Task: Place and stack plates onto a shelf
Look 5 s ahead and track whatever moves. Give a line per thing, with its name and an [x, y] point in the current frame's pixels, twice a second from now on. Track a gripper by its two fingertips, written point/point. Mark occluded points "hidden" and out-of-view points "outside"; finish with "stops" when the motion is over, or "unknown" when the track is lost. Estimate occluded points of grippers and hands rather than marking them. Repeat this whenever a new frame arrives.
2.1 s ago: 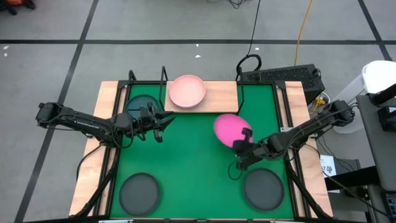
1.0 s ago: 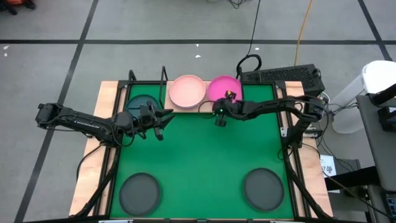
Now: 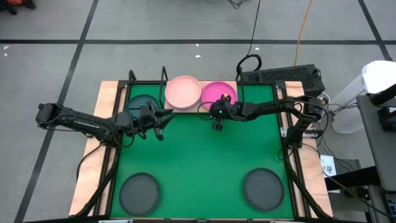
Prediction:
dark teal plate: [142, 110] [142, 110] [142, 110] [142, 110] [142, 110] [142, 110] [142, 110] [142, 110] [141, 109] [140, 99] [138, 84]
robot's left gripper: [174, 110]/[176, 115] [174, 110]/[176, 115] [173, 109]/[175, 114] [164, 111]/[167, 114] [150, 115]/[154, 117] [152, 121]/[155, 124] [151, 122]/[154, 125] [151, 121]/[155, 124] [144, 124]/[147, 126] [151, 121]/[151, 122] [152, 98]/[152, 98]
robot's right gripper: [212, 113]/[212, 111] [211, 108]/[213, 103] [219, 114]/[221, 108] [229, 126]/[229, 120] stops

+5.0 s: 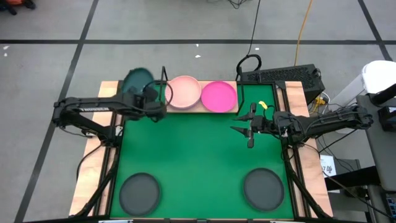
dark teal plate: [138, 84] [172, 83] [207, 81] [216, 83] [219, 90] [219, 93] stops
robot's left gripper: [152, 98]/[152, 98] [194, 88]/[194, 89] [207, 98]/[207, 99] [217, 99]/[217, 99] [219, 100]/[219, 103] [218, 99]/[218, 106] [216, 99]/[216, 107] [200, 101]/[201, 109] [175, 113]/[175, 119] [173, 117]/[174, 122] [174, 117]/[174, 122]
robot's right gripper: [231, 126]/[232, 120] [232, 124]/[233, 117] [240, 123]/[240, 116] [240, 124]/[240, 117] [241, 125]/[241, 118] [241, 125]/[241, 118] [240, 126]/[241, 119] [241, 129]/[241, 123] [237, 134]/[237, 128] [247, 159]/[246, 154] [253, 170]/[252, 165]

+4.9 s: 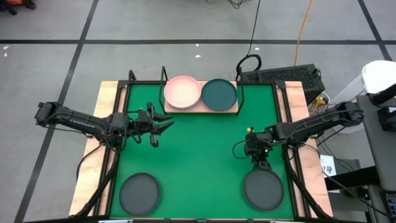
dark gray plate: [264, 189] [262, 188] [259, 185] [255, 185] [232, 164] [215, 108] [216, 93] [218, 92] stops
robot's left gripper: [174, 117]/[174, 122] [174, 117]/[174, 122] [174, 118]/[174, 123] [174, 118]/[175, 123] [174, 118]/[174, 122] [174, 117]/[174, 122] [174, 117]/[175, 122] [174, 118]/[175, 122] [174, 116]/[176, 121] [173, 129]/[174, 133] [161, 159]/[160, 163]
robot's right gripper: [253, 168]/[251, 164] [252, 170]/[251, 166] [251, 168]/[251, 166] [250, 167]/[250, 167] [237, 157]/[237, 157] [224, 88]/[224, 88] [223, 80]/[223, 80] [227, 75]/[228, 74] [227, 76]/[229, 72] [230, 109]/[231, 104] [234, 132]/[233, 127]

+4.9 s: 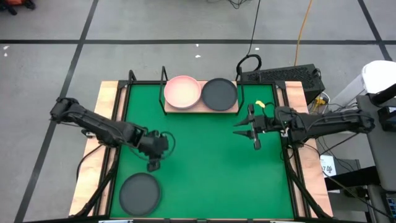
dark gray plate: [140, 194] [140, 194] [140, 194] [142, 195] [159, 175] [196, 121] [218, 88] [220, 87] [220, 91] stops
robot's left gripper: [164, 154]/[164, 159] [154, 171]/[152, 175] [154, 174]/[152, 178] [152, 177]/[150, 180] [158, 173]/[158, 174] [192, 110]/[192, 111] [207, 72]/[207, 72] [208, 77]/[208, 77] [207, 75]/[208, 77] [206, 72]/[208, 75] [187, 72]/[187, 72]
robot's right gripper: [234, 131]/[233, 126] [233, 130]/[233, 125] [233, 130]/[233, 125] [233, 130]/[233, 125] [233, 130]/[233, 125] [233, 130]/[233, 125] [234, 130]/[234, 125] [237, 129]/[236, 124] [236, 129]/[236, 124] [236, 129]/[236, 124] [251, 127]/[251, 122]

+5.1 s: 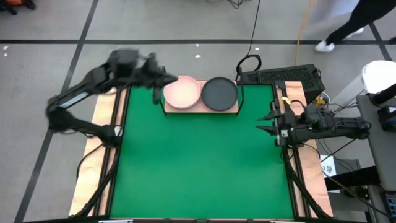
robot's left gripper: [179, 77]/[179, 77] [157, 106]/[157, 106] [158, 118]/[158, 118] [160, 125]/[160, 125] stops

